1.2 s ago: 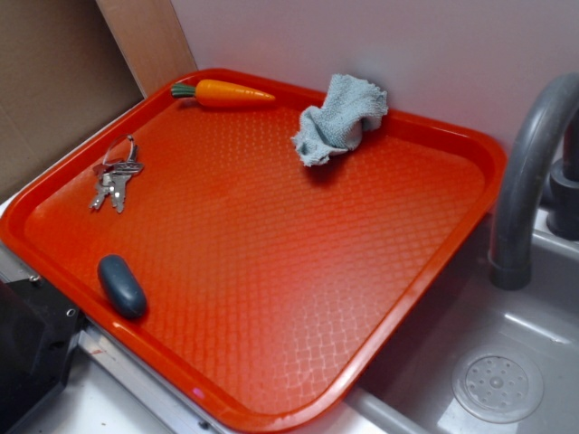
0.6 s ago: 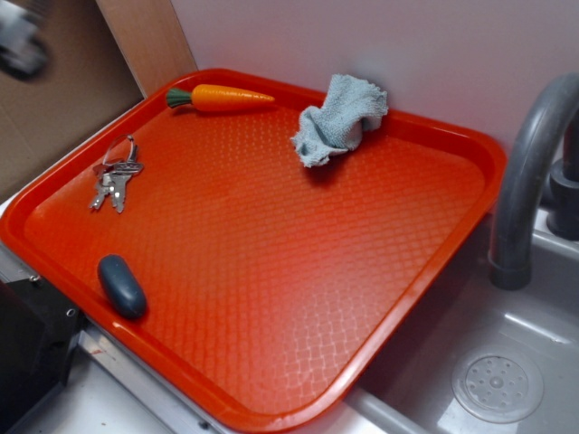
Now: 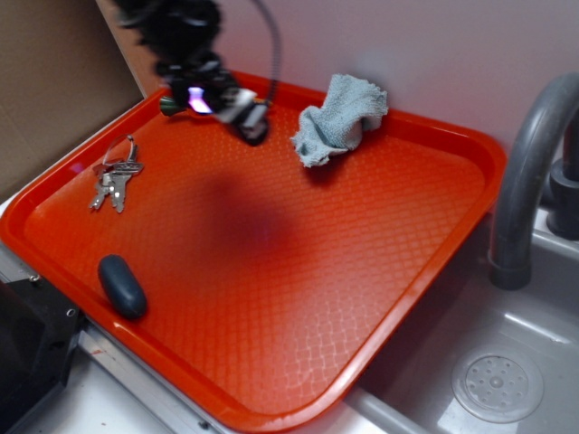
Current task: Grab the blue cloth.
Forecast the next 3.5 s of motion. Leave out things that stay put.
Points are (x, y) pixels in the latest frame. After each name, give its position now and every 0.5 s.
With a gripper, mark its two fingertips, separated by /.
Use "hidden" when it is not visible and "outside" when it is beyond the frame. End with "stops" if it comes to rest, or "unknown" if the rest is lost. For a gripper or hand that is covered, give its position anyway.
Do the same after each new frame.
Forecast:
light blue cloth: (338, 119) (339, 120) (342, 121) (346, 122) (345, 128) (341, 137) (259, 71) (179, 4)
robot's right gripper: (212, 103)/(252, 123) (279, 83)/(326, 98) (280, 83)/(328, 98) (310, 114)/(357, 138) (321, 132)/(350, 149) (328, 141)/(343, 149) (303, 105)/(318, 107) outside

